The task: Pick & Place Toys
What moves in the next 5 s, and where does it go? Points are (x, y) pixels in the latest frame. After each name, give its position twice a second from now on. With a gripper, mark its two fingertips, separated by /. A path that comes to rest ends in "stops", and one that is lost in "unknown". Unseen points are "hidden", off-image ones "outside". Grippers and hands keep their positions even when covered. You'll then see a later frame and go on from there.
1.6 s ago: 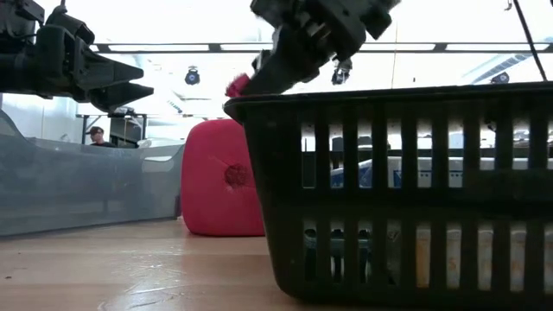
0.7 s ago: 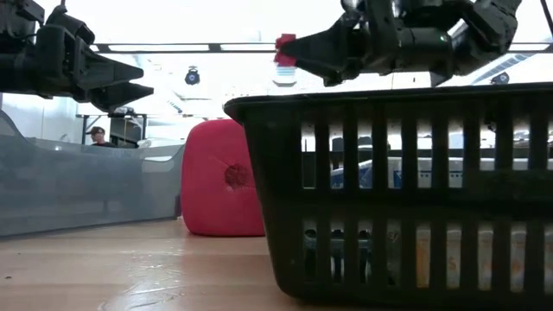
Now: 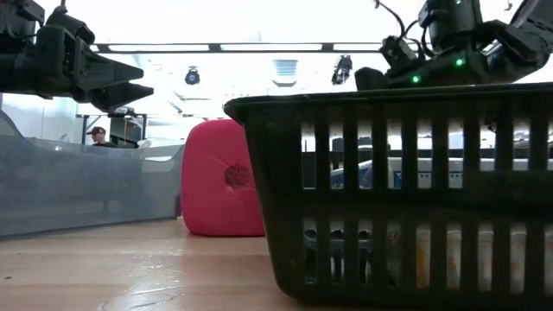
robot's left gripper: (154, 92)/(144, 76) (154, 92)/(144, 77) (154, 92)/(144, 77) (154, 92)/(144, 77) (154, 92)/(144, 77) (154, 92)/(144, 77) (154, 93)/(144, 73) (183, 104)/(177, 82) (237, 143)/(247, 133) (251, 178)/(270, 181) (241, 204)/(260, 211)
robot's right gripper: (346, 107)/(353, 108) (375, 145)/(383, 144) (374, 151)/(391, 150) (372, 156)/(395, 154) (365, 141)/(390, 140) (329, 104)/(347, 112) (309, 84)/(321, 97) (307, 52)/(318, 67) (322, 23)/(336, 40) outside/(364, 10) outside/(366, 13)

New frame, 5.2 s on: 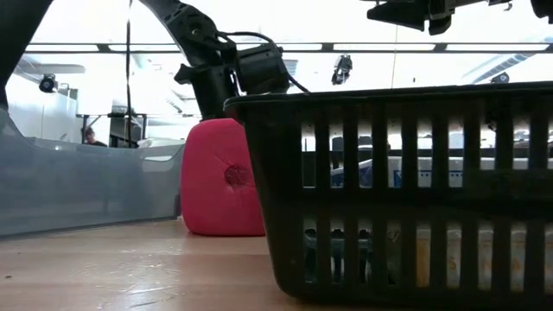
long green toy block: hidden hidden hidden (251, 68) (249, 49) (246, 30) (248, 31) (250, 32) (251, 33) (251, 33) (256, 43)
robot's left gripper: (244, 202)/(259, 207) (247, 202)/(254, 205) (252, 165)/(258, 166) (259, 74)/(261, 72) (244, 40)/(243, 31) (257, 39)/(256, 30) (261, 39)/(260, 31) (262, 42)/(262, 34) (262, 41)/(262, 33) (262, 46)/(261, 39) (252, 71)/(246, 60)
robot's right gripper: outside/(366, 14) (352, 1)/(366, 18) (345, 23)/(361, 34) (342, 34)/(350, 45) (309, 16)/(312, 40) (268, 22)/(270, 47) (269, 8)/(265, 36) outside/(262, 30) (242, 2)/(244, 32) (242, 11)/(243, 23) (243, 8)/(243, 21)

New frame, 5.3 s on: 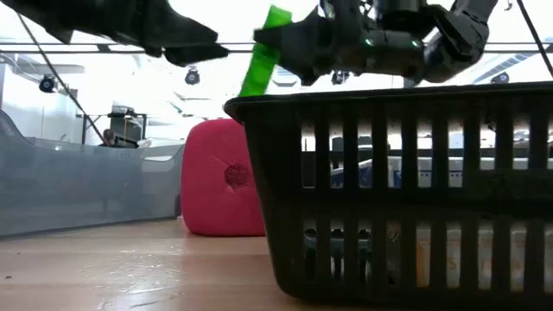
long green toy block: (264, 59) (329, 82) (371, 107) (396, 138) (394, 150) hidden hidden hidden hidden hidden hidden
gray plastic bin: (86, 181) (86, 181) (86, 181) (86, 181) (86, 181) (86, 181) (86, 181) (86, 181) (86, 181) (81, 182) (74, 183)
robot's left gripper: (229, 52)/(218, 38) (184, 53)/(168, 38) (171, 60)/(157, 47) (172, 62)/(158, 48) (172, 63)/(159, 50) (172, 63)/(159, 50) (171, 68)/(158, 55) (189, 94)/(173, 87) (227, 127)/(217, 135) (208, 148)/(189, 157) (200, 144)/(174, 148)
robot's right gripper: (254, 36)/(253, 45) (324, 80)/(325, 86) (356, 97)/(366, 96) (376, 132)/(385, 128) (382, 161)/(390, 156) (373, 154)/(395, 145) (346, 107)/(360, 111) (339, 113)/(346, 116) (338, 100)/(345, 104) stops

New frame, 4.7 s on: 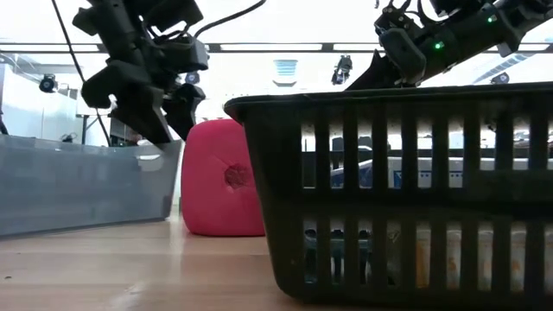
robot's left gripper: (199, 148)/(175, 153) (212, 131)/(187, 134) (222, 133)/(202, 137) (222, 167)/(216, 170) (228, 196)/(226, 203) (219, 198)/(219, 204) (220, 199)/(219, 201) (223, 180)/(223, 182) (258, 104)/(259, 99) (269, 82)/(269, 73) (276, 75)/(276, 64)
robot's right gripper: (340, 98)/(345, 103) (340, 98)/(345, 102) (340, 98)/(345, 102) (340, 97)/(345, 102) (340, 97)/(345, 102) (340, 98)/(345, 102) (340, 98)/(345, 103) (340, 99)/(345, 103) (315, 104)/(320, 102) (294, 97)/(306, 86) (284, 76)/(296, 66)

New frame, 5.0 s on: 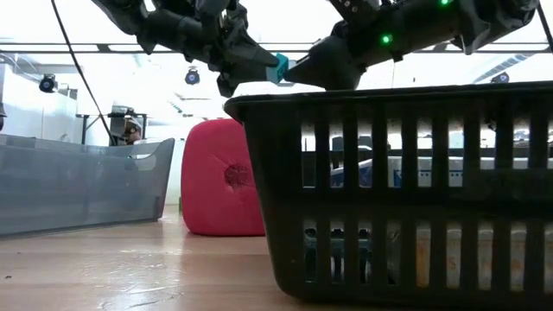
teal toy block: (276, 68) (278, 67) (279, 66) (279, 65) hidden hidden (279, 65) (268, 59) (303, 64) hidden hidden
robot's left gripper: (276, 75)/(276, 64) (277, 71)/(278, 61) (277, 71)/(278, 60) (278, 69)/(279, 59) (278, 69)/(279, 59) (278, 70)/(279, 59) (276, 68)/(273, 44) (235, 47)/(218, 25) (192, 57)/(166, 37) (187, 65)/(161, 45) (188, 66)/(163, 46)
robot's right gripper: (284, 76)/(296, 66) (275, 69)/(296, 55) (272, 67)/(290, 55) (266, 71)/(283, 59) (264, 76)/(280, 63) (270, 71)/(277, 65) (271, 70)/(278, 65) (253, 71)/(256, 70) (294, 69)/(296, 70) (339, 99)/(344, 100) (372, 143)/(379, 141)

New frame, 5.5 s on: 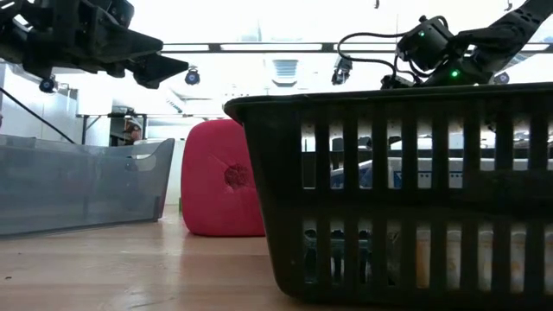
gray plastic bin: (72, 183) (72, 183) (72, 183) (72, 183) (71, 183) (71, 183) (71, 183) (80, 176) (83, 183) stops
robot's left gripper: (188, 66)/(163, 46) (191, 81)/(171, 60) (216, 135)/(202, 126) (231, 157)/(203, 158) (237, 171)/(204, 177) (229, 175)/(194, 180) (235, 170)/(205, 183) (237, 163)/(211, 180) (238, 71)/(229, 67) (188, 65)/(183, 59) (186, 66)/(182, 61)
robot's right gripper: (367, 146)/(383, 144) (336, 109)/(348, 117) (326, 76)/(333, 88) (328, 82)/(334, 93) (330, 86)/(335, 96) (330, 88)/(335, 98) (330, 88)/(335, 98) (330, 88)/(335, 97) (289, 93)/(293, 110) (210, 139)/(224, 156) (202, 180)/(222, 190)

